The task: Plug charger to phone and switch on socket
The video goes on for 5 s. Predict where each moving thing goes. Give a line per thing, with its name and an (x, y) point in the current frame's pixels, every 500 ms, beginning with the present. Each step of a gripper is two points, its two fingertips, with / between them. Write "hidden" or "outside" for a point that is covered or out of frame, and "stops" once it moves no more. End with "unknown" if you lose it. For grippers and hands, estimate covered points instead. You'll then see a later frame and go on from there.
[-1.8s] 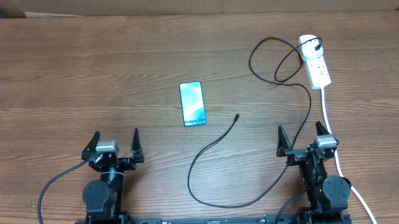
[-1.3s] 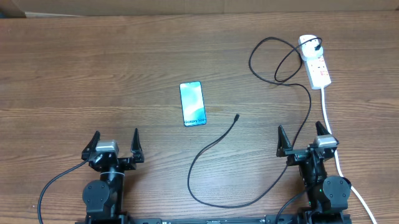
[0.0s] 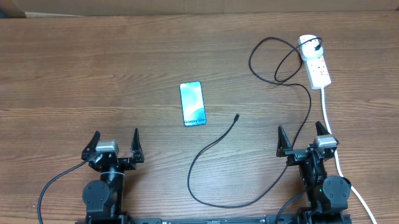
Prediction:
robot's left gripper: (100, 133)/(134, 131) (100, 133)/(134, 131) (106, 133)/(136, 129) (102, 128)/(133, 125) (78, 132)/(118, 130) (73, 136)/(118, 138) (93, 115)/(135, 124) (87, 122)/(127, 118) (102, 123)/(138, 118) (108, 134)/(145, 129) (119, 136)/(154, 132)

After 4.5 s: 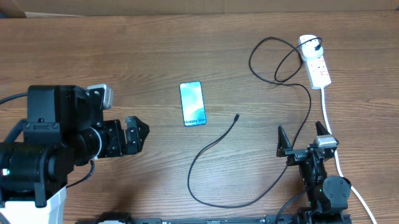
robot's left gripper: (108, 134)/(145, 129) (119, 136)/(154, 132) (137, 142)/(170, 139) (143, 145)/(176, 142) (160, 146)/(192, 147) (169, 143)/(200, 143) (173, 141)/(204, 142) (179, 147)/(213, 156) (182, 140)/(217, 147) (171, 136)/(206, 138) (174, 136)/(208, 138)

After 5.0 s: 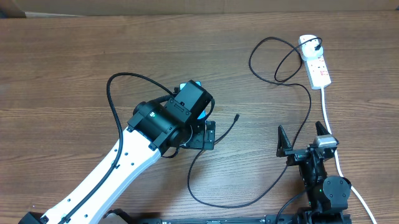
robot's left gripper: (174, 136)/(208, 138) (177, 132)/(211, 134) (183, 116)/(217, 117) (170, 104)/(203, 99) (161, 101)/(195, 92) (173, 105)/(203, 98) (179, 111)/(207, 108) (179, 104)/(207, 100) (175, 102)/(202, 99) stops

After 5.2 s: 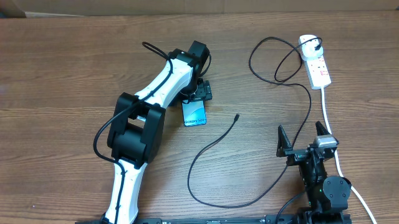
smartphone with blue screen: (193, 104) (193, 104) (193, 104) (193, 104) (193, 104) (193, 104) (193, 104) (193, 103) (201, 108) (203, 109) (197, 108)
robot's left gripper: (177, 104)/(204, 99) (178, 104)/(204, 99) (181, 106)/(207, 102) (180, 108)/(207, 104) (181, 109)/(206, 104) (183, 109)/(204, 105) (184, 109)/(203, 105) (185, 109)/(202, 104) (197, 115)/(212, 104) (199, 117)/(213, 105) (192, 116)/(209, 107)

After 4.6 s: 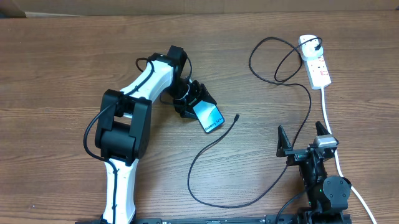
smartphone with blue screen: (203, 110) (195, 108) (187, 106) (184, 105) (183, 106) (182, 107) (182, 107) (182, 108) (183, 110) stops
robot's left gripper: (199, 117)/(213, 106) (188, 115)/(205, 106) (170, 114)/(194, 103) (168, 112)/(193, 101) (170, 111)/(192, 100) (170, 112)/(191, 101) (171, 112)/(190, 102) (172, 114)/(190, 105) (173, 115)/(190, 106) stops

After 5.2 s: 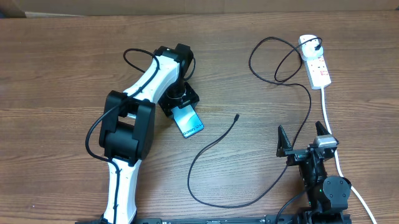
smartphone with blue screen: (183, 113) (182, 105) (183, 102) (186, 103) stops
robot's left gripper: (174, 118)/(191, 109) (172, 111)/(189, 100) (177, 105)/(192, 89) (168, 104)/(185, 89) (172, 104)/(194, 86) (177, 110)/(193, 91) (180, 114)/(196, 94) (180, 115)/(195, 94) stops

